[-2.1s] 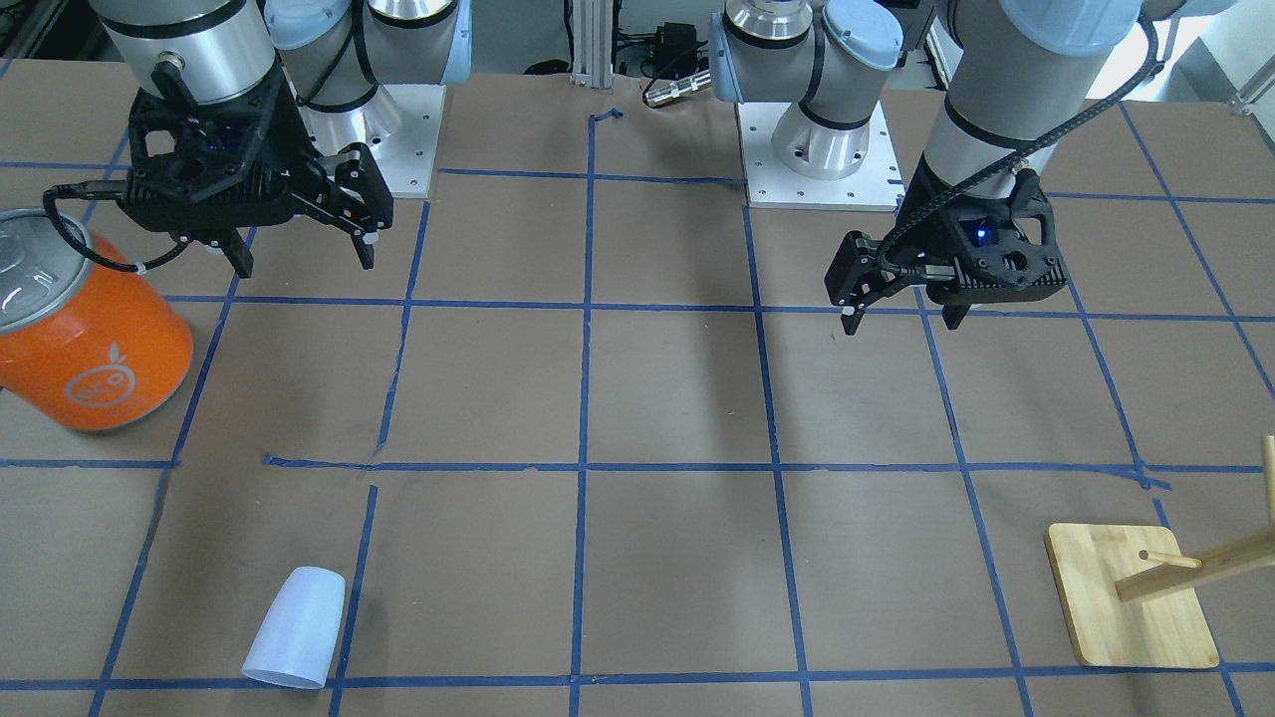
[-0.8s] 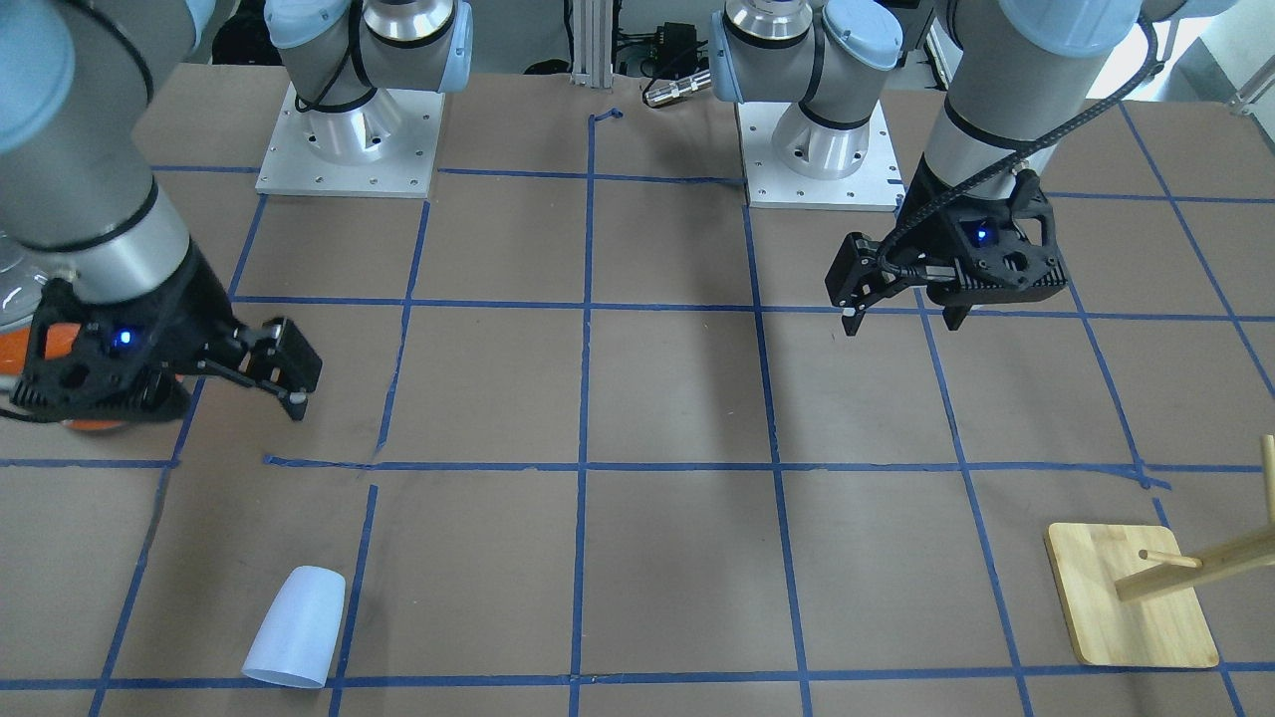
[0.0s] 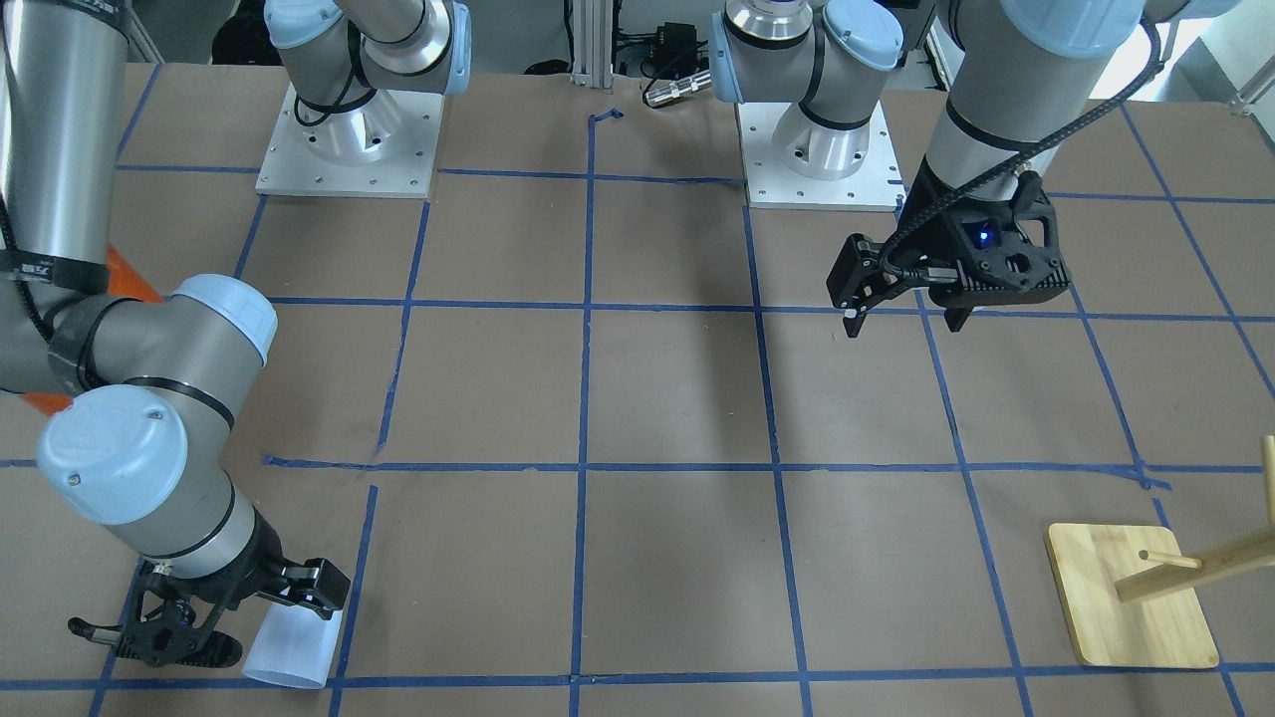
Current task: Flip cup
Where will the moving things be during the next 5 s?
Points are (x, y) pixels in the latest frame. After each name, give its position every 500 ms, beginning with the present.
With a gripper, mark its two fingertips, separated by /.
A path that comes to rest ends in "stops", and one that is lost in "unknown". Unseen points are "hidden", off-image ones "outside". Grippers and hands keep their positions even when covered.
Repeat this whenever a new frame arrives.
pale blue cup: (297, 627) (297, 627) (297, 627) (297, 627) (299, 627) (313, 620) (327, 614) (441, 555) (565, 491) (612, 470) (620, 471)
robot's left gripper: (946, 324)/(854, 331) (946, 324)/(854, 331) (946, 324)/(855, 330) (945, 324)/(853, 330) (946, 325)/(854, 331) (946, 324)/(854, 331) (947, 313)/(854, 319) (955, 296)/(861, 302) (977, 298)/(882, 303) stops
robot's right gripper: (328, 608)/(242, 602) (336, 621)/(251, 615) (338, 636)/(255, 630) (338, 646)/(256, 640) (337, 653)/(256, 648) (334, 653)/(260, 652) (446, 578)/(372, 614) (592, 486)/(551, 541) (620, 441)/(612, 500) (633, 433)/(633, 490) (634, 434)/(634, 495)

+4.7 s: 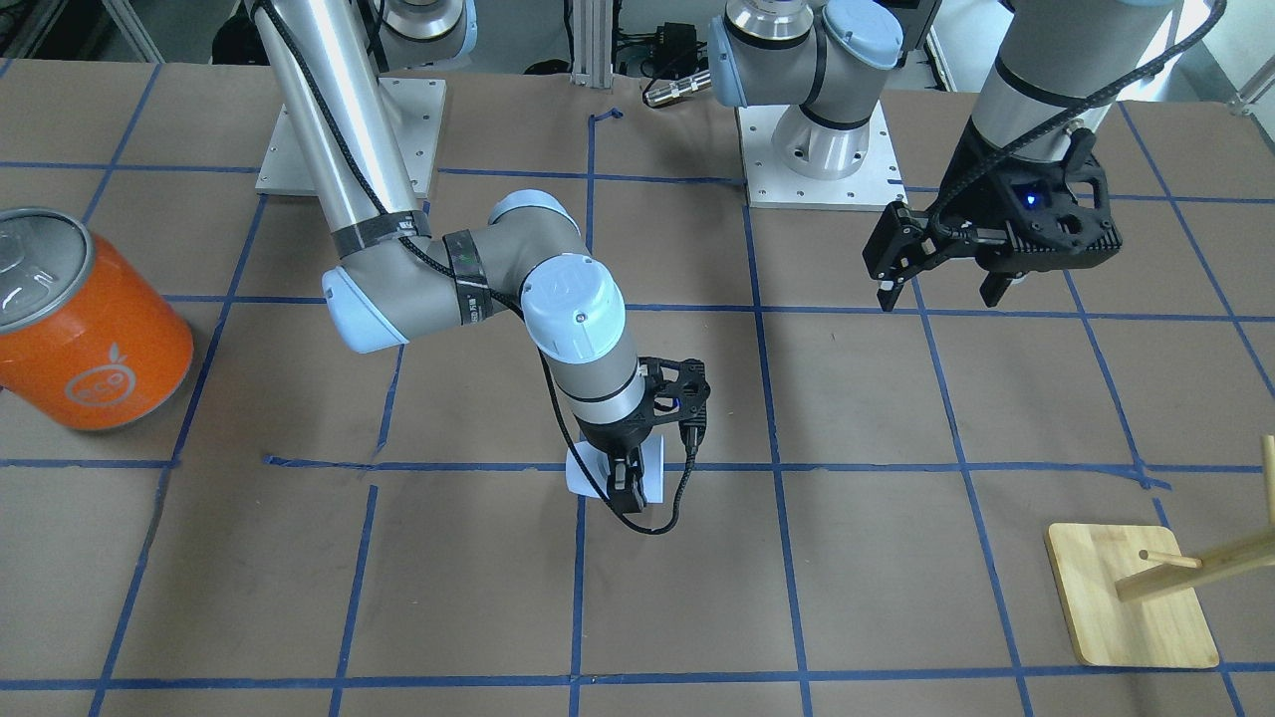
pale blue cup: (618, 468) (622, 474) (624, 476) (624, 476) (624, 476) (624, 476) (624, 476) (625, 476) (639, 480) (754, 526) (869, 572)
robot's left gripper: (981, 300)/(887, 306) (978, 300)/(885, 306) (973, 306)/(881, 313) (902, 354)/(820, 352) (789, 434)/(723, 431) (718, 468)/(659, 467) (685, 469)/(628, 470) (646, 469)/(616, 469) (630, 487)/(626, 488) (685, 520)/(681, 521) (835, 568)/(830, 569)
robot's right gripper: (634, 435)/(634, 491) (633, 430)/(633, 496) (617, 381)/(612, 453) (498, 274)/(461, 353) (393, 238)/(314, 303) (333, 223)/(221, 253) (345, 232)/(233, 240) stops

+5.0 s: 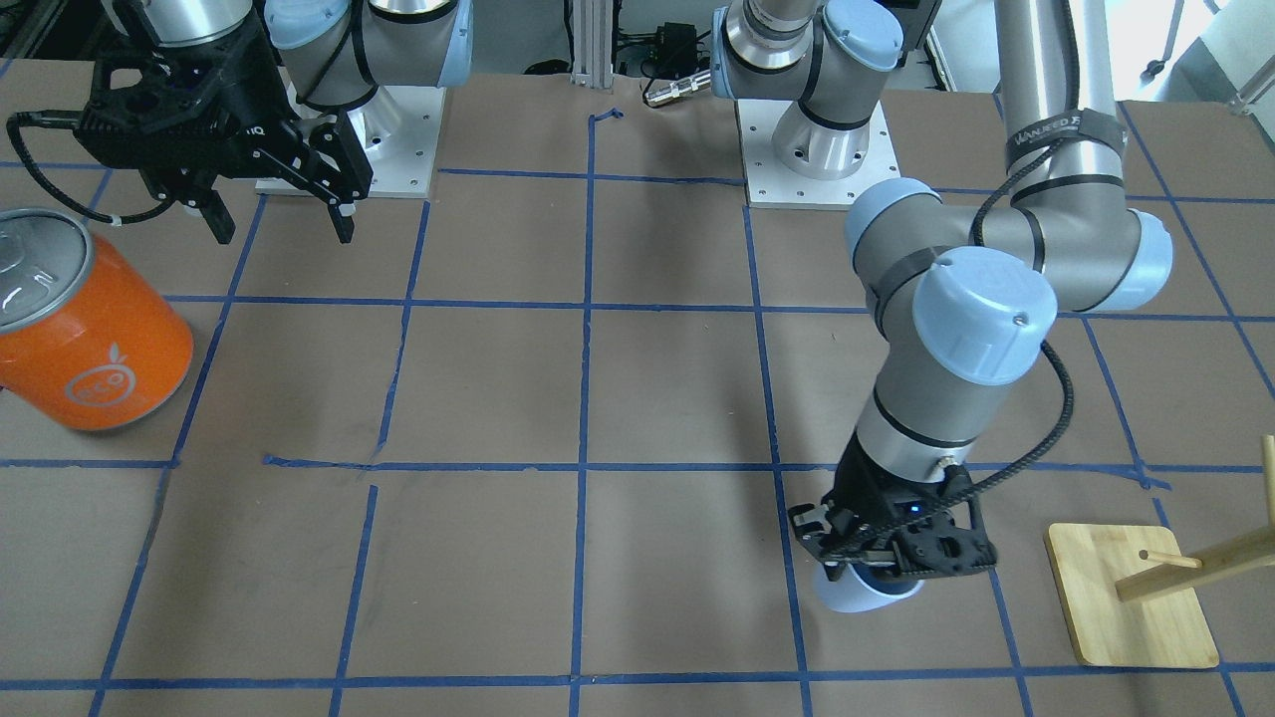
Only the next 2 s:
pale blue cup: (867, 572) (921, 582) (922, 581) (917, 578) (912, 576)
robot's left gripper: (828, 566)/(823, 566) (905, 585)/(900, 585) (899, 582)/(893, 583) (936, 550)/(873, 559) (978, 396)/(886, 406)

